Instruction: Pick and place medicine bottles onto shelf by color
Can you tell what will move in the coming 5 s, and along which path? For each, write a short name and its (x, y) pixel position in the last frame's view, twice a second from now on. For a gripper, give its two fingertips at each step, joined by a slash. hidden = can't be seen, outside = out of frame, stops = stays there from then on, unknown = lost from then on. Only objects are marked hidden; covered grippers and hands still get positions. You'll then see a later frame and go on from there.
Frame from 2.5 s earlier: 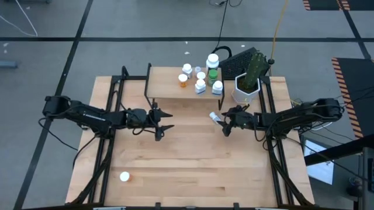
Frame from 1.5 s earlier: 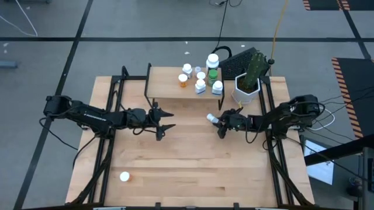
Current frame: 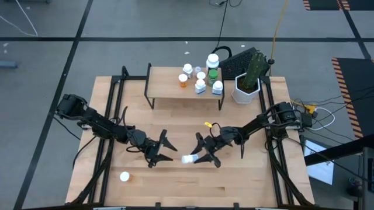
small white bottle: (190, 159) (187, 158) (182, 153) (182, 152) (181, 150) (176, 138) (177, 138) (179, 144) (181, 145) (181, 143) (183, 142)
robot's left gripper: (177, 151)/(173, 160) (178, 151)/(174, 160) (183, 150)/(179, 161) (186, 150)/(184, 158) (186, 147)/(185, 154) (183, 134)/(183, 141) (182, 135)/(183, 140) (185, 141)/(185, 147) (185, 139)/(185, 150) (183, 139)/(182, 151) (178, 133)/(178, 145)
robot's right gripper: (193, 162)/(190, 156) (191, 161)/(187, 155) (185, 155)/(182, 149) (183, 154)/(181, 148) (183, 154)/(181, 146) (185, 137)/(187, 128) (186, 136)/(188, 127) (185, 140)/(187, 131) (179, 148)/(179, 138) (178, 147)/(178, 138) (178, 144)/(178, 139)

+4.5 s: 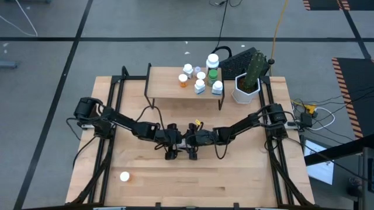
small white bottle: (181, 143) (183, 142) (185, 126) (186, 106) (187, 93) (182, 90) (183, 86) (182, 88) (184, 90) stops
robot's left gripper: (183, 139)/(182, 151) (178, 133)/(178, 145) (180, 129)/(182, 142) (181, 127)/(183, 139) (181, 125)/(184, 137) (183, 121)/(186, 133) (181, 124)/(183, 136) stops
robot's right gripper: (178, 147)/(178, 138) (178, 144)/(178, 139) (183, 126)/(185, 121) (180, 105)/(183, 99) (183, 89)/(187, 84) (176, 87)/(180, 82) (179, 85)/(183, 81) (178, 89)/(182, 84) (179, 89)/(183, 84) (182, 89)/(186, 85) (183, 87)/(187, 83)

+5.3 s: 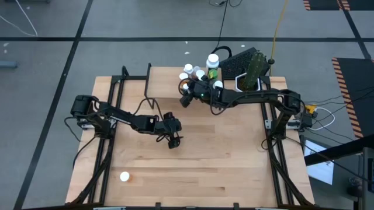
robot's left gripper: (181, 125)/(183, 136) (169, 124)/(173, 136) (140, 141)/(147, 152) (122, 171)/(131, 178) (121, 172)/(130, 181) (121, 173)/(127, 178) (123, 171)/(129, 177) (131, 167)/(137, 173) (129, 162)/(135, 169) (128, 150)/(133, 157) (132, 140)/(137, 147)
robot's right gripper: (181, 87)/(186, 82) (179, 96)/(184, 87) (185, 122)/(186, 113) (189, 131)/(189, 121) stops

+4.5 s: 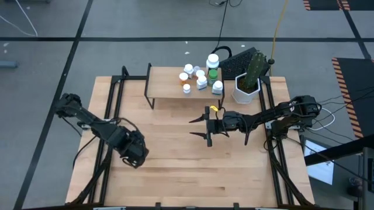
orange bottle with white cap: hidden hidden hidden hidden (155, 104) hidden hidden hidden (163, 82) stops
robot's left gripper: (128, 150)/(133, 157) (132, 140)/(137, 147) (132, 131)/(138, 138) (143, 119)/(149, 125) (145, 101)/(151, 106) (150, 86)/(156, 91) (152, 82)/(158, 87) (156, 79)/(163, 84) (152, 73)/(160, 81) (143, 71)/(151, 81) (159, 103)/(162, 113)
robot's right gripper: (189, 131)/(189, 122) (190, 132)/(189, 122) (190, 132)/(189, 123) (190, 133)/(189, 123) (190, 133)/(189, 123) (190, 131)/(189, 122) (190, 130)/(190, 121) (190, 130)/(190, 121) (190, 130)/(190, 121) (190, 127)/(191, 118) (195, 123)/(196, 116)

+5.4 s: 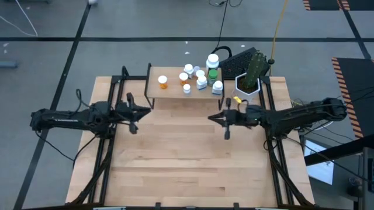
robot's left gripper: (152, 108)/(152, 110) (150, 116)/(150, 116) (145, 116)/(145, 116) (146, 117)/(146, 117) (147, 118)/(147, 118) (147, 118)/(147, 119) (148, 119)/(148, 119) (148, 118)/(148, 119) (146, 119)/(146, 121) (145, 125)/(145, 127) (145, 125)/(145, 127)
robot's right gripper: (207, 117)/(207, 117) (220, 116)/(220, 116) (226, 119)/(226, 119) (234, 119)/(234, 119) (234, 121)/(234, 121) (236, 122)/(236, 122) (236, 110)/(236, 110) (238, 105)/(238, 105) (238, 105)/(238, 105) (243, 106)/(243, 106) (245, 112)/(245, 112)

